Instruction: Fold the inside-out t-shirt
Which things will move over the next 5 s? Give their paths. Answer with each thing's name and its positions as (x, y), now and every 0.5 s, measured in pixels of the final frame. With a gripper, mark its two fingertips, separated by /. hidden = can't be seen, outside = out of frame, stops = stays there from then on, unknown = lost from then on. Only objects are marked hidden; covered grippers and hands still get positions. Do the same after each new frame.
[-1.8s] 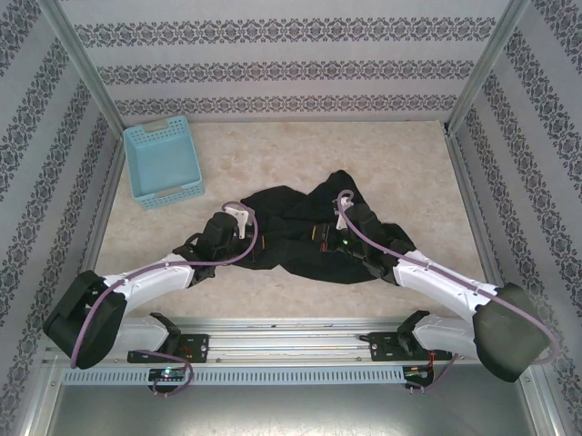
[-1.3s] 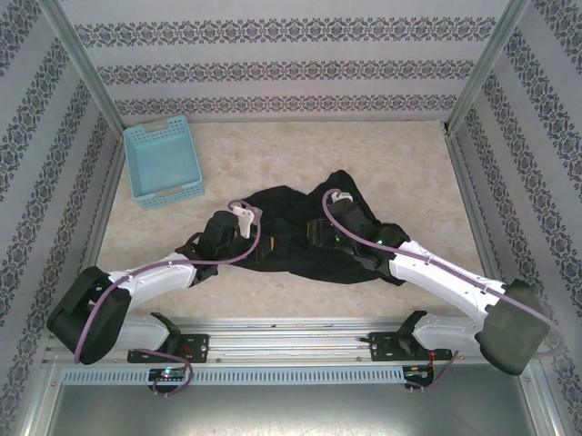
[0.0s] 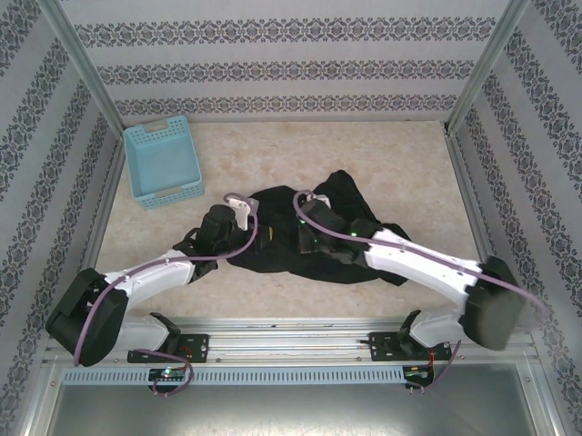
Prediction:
robot's left gripper: (271, 230)/(271, 230) (273, 227)/(273, 227) (282, 228)/(282, 228) (282, 228)/(282, 228) (283, 230)/(284, 230) (283, 229)/(283, 229) (276, 226)/(276, 226) (283, 231)/(283, 232) (289, 228)/(289, 228) (285, 225)/(286, 225) (284, 226)/(284, 226)
robot's right gripper: (305, 234)/(306, 234) (336, 237)/(337, 237) (346, 241)/(356, 244) (313, 248)/(326, 250) (308, 233)/(320, 237) (306, 227)/(317, 230) (311, 226)/(311, 226) (337, 215)/(337, 215) (335, 212)/(343, 216) (315, 230)/(326, 231) (322, 233)/(335, 237)

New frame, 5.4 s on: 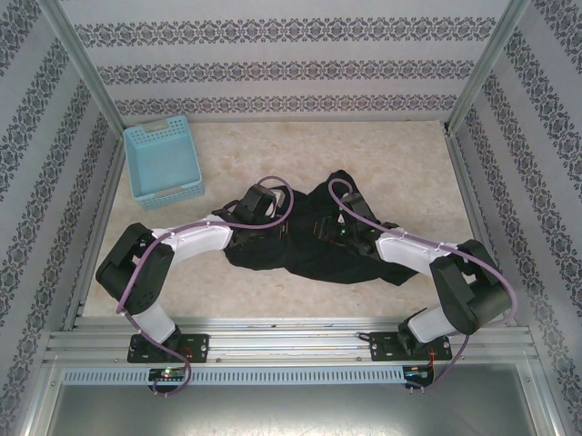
robot's left gripper: (283, 227)/(283, 227) (283, 227)/(283, 227) (283, 227)/(283, 227) (272, 225)/(285, 227) (234, 228)/(255, 228) (250, 242)/(266, 241) (265, 213)/(265, 213) (250, 199)/(250, 199) (250, 202)/(250, 202) (250, 202)/(251, 202) (237, 161)/(237, 161)
robot's right gripper: (318, 229)/(330, 233) (311, 232)/(320, 234) (313, 230)/(314, 230) (327, 222)/(328, 222) (362, 219)/(363, 219) (361, 226)/(362, 227) (367, 216)/(368, 216) (363, 216)/(365, 217) (355, 208)/(367, 213) (354, 221)/(359, 223) (375, 176)/(375, 176)

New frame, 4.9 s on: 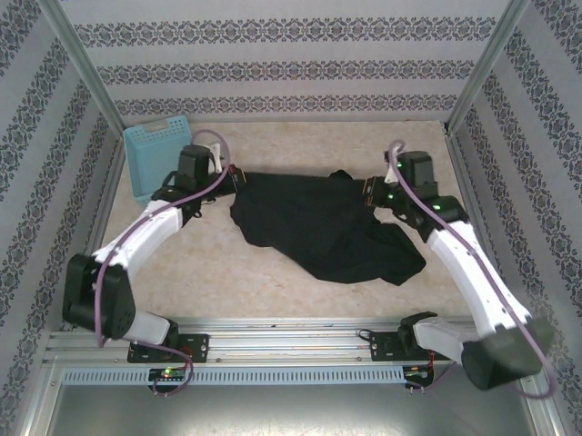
black t-shirt: (324, 225) (324, 224) (325, 225) (325, 225) (325, 224) (326, 221) (336, 201) (358, 165) (354, 152) (377, 161) (375, 205)
robot's left gripper: (242, 176)/(242, 176) (250, 167)/(250, 167) (271, 169)/(271, 169) (274, 173)/(274, 173) (273, 166)/(273, 166) (272, 167)/(272, 167) (250, 172)/(269, 171) (305, 219)/(330, 227) (327, 219)/(349, 226) (276, 173)/(277, 173) (258, 200)/(277, 206)
robot's right gripper: (368, 187)/(369, 187) (377, 200)/(378, 200) (380, 209)/(389, 212) (321, 184)/(345, 182) (290, 179)/(311, 171) (295, 178)/(295, 178) (337, 111)/(337, 111) (367, 59)/(368, 59) (383, 54)/(383, 54) (475, 62)/(476, 63) (449, 173)/(449, 173)

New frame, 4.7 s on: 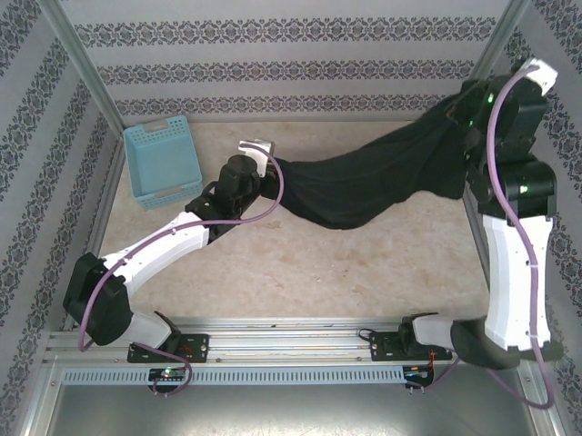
black t-shirt: (387, 167) (367, 230) (366, 230) (364, 231) (344, 219) (337, 218) (342, 217) (345, 216) (348, 216) (346, 215) (343, 214)
robot's left gripper: (271, 163)/(274, 164) (253, 215)/(275, 219) (256, 214)/(274, 216) (249, 217)/(249, 217) (217, 172)/(217, 172) (215, 175)/(215, 175) (229, 170)/(237, 168) (232, 194)/(246, 191) (247, 198)/(247, 198) (233, 181)/(233, 181) (227, 181)/(227, 181)
robot's right gripper: (483, 88)/(484, 89) (436, 198)/(436, 198) (437, 199)/(437, 200) (445, 201)/(445, 202) (448, 183)/(448, 184) (432, 181)/(432, 182) (443, 179)/(444, 179) (444, 181)/(445, 181) (444, 180)/(444, 181) (431, 197)/(447, 215) (400, 247)/(414, 263)

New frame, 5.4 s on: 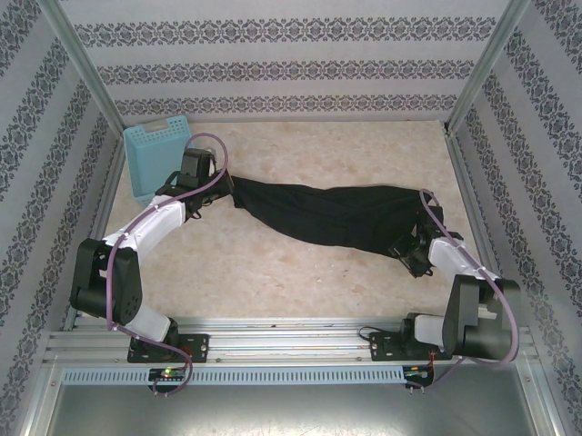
black t-shirt: (343, 214) (345, 216) (344, 215) (344, 214) (364, 202) (371, 194) (379, 187) (387, 180) (361, 194) (346, 195) (342, 122)
robot's left gripper: (227, 182)/(227, 182) (227, 181)/(227, 181) (227, 181)/(227, 181) (227, 181)/(227, 181) (226, 173)/(226, 173) (234, 181)/(234, 181) (217, 131)/(217, 131) (230, 164)/(230, 164) (183, 145)/(183, 145) (219, 123)/(219, 123) (203, 60)/(203, 60)
robot's right gripper: (394, 252)/(406, 266) (402, 261)/(407, 265) (399, 242)/(410, 251) (405, 243)/(406, 243) (478, 171)/(478, 171) (485, 168)/(485, 169) (573, 57)/(573, 58) (496, 102)/(497, 103) (557, 125)/(558, 125) (488, 78)/(489, 78) (510, 1)/(510, 2)

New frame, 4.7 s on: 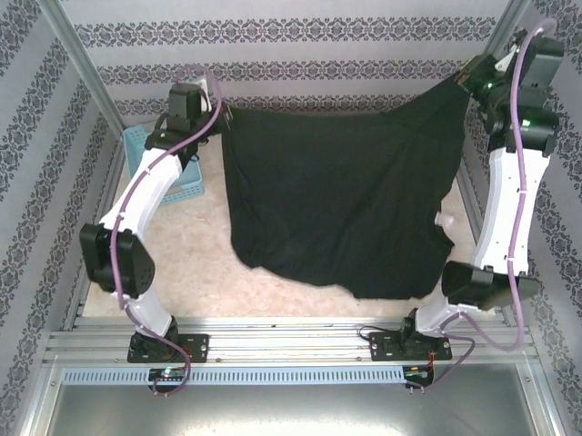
black t-shirt: (344, 193) (341, 75) (327, 141) (330, 189) (328, 198) (327, 205) (327, 205) (328, 207) (333, 216) stops
robot's left gripper: (224, 112)/(224, 112) (195, 43)/(195, 43) (221, 166)/(221, 166) (226, 227)/(227, 227) (219, 248)/(219, 248) (203, 255)/(217, 247) (246, 221)/(263, 216) (253, 235)/(269, 231) (259, 213)/(279, 212) (234, 150)/(253, 148) (230, 156)/(245, 155)
robot's right gripper: (473, 66)/(473, 66) outside (433, 167)/(433, 167) (426, 246)/(426, 247) (433, 270)/(434, 271) (442, 255)/(450, 278) (370, 213)/(390, 228) (350, 218)/(371, 231) (382, 212)/(402, 230) (333, 152)/(354, 164) (321, 156)/(340, 166)

